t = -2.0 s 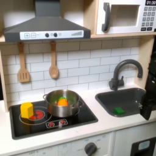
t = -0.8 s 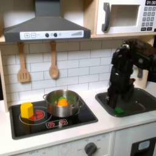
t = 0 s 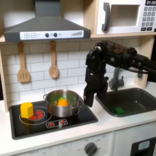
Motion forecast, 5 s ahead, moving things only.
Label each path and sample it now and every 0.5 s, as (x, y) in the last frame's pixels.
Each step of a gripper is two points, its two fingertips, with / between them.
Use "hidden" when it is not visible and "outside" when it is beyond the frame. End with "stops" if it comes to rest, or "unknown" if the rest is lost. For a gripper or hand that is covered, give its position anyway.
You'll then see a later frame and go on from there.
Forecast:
orange toy carrot: (63, 103) (63, 103) (63, 103) (63, 103) (63, 103) (63, 103) (63, 103) (63, 103) (66, 102) stops
gripper: (88, 105)/(97, 98) (74, 105)/(83, 98) (61, 105)/(69, 97) (49, 111)/(57, 103) (45, 114)/(53, 106) (57, 109)/(65, 103) (57, 110)/(65, 103) (54, 111)/(62, 104) (50, 113)/(58, 106) (52, 116)/(56, 113) (53, 115)/(53, 114)

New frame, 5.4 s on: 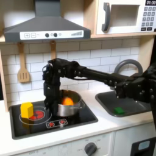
steel pot: (65, 103) (60, 103) (56, 103) (55, 104) stops
orange toy carrot: (67, 102) (62, 102) (55, 103) (55, 103) (55, 103) (54, 103) (53, 103) (53, 103) (53, 103) (53, 103) (54, 103)
gripper: (52, 113)/(52, 112) (47, 112)/(47, 112) (43, 114)/(43, 114) (41, 116)/(42, 115) (39, 120)/(45, 113) (45, 112)/(52, 104) (51, 105)/(59, 96) (55, 102)/(63, 94) (52, 101)/(60, 93) (55, 100)/(63, 93) (54, 105)/(61, 98)

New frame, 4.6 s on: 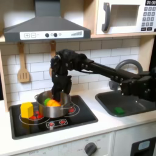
steel pot: (54, 104) (55, 104) (57, 104) (64, 103) (70, 102) (72, 101) (75, 101) (78, 101) stops
orange toy carrot: (53, 103) (55, 103) (58, 102) (64, 102) (70, 101) (72, 101) (75, 100) (78, 100) stops
gripper: (55, 101)/(63, 93) (53, 106)/(61, 99) (50, 110)/(58, 102) (61, 111)/(68, 104) (71, 110)/(78, 103) (72, 110)/(79, 103) (76, 109)/(84, 102) (78, 108)/(85, 101) (75, 104)/(82, 97) (73, 97)/(81, 90) (80, 90)/(88, 83)

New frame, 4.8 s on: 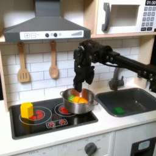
gripper: (77, 91)/(85, 84) (81, 90)/(89, 82) (76, 97)/(85, 89) (94, 100)/(105, 91) (109, 102)/(122, 96) (112, 105)/(125, 102) (111, 106)/(125, 102) stops

